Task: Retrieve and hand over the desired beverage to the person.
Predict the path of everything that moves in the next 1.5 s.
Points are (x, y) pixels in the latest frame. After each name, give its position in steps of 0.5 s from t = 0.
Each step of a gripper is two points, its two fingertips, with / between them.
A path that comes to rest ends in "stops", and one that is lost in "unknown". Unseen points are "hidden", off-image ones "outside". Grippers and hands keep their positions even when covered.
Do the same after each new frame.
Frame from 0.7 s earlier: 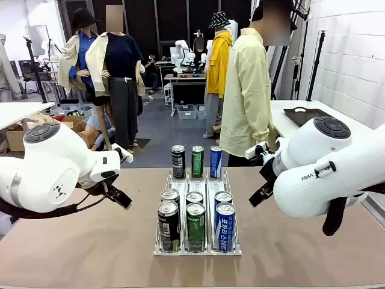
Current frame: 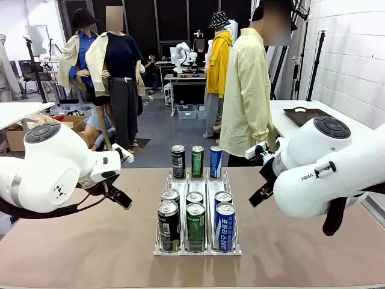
robot's left gripper: (128, 207)/(110, 195) (128, 207)/(110, 195) (128, 207)/(110, 195) (128, 192)/(110, 184)
robot's right gripper: (271, 191)/(252, 204) (271, 191)/(252, 204) (271, 191)/(252, 204) (272, 175)/(253, 186)

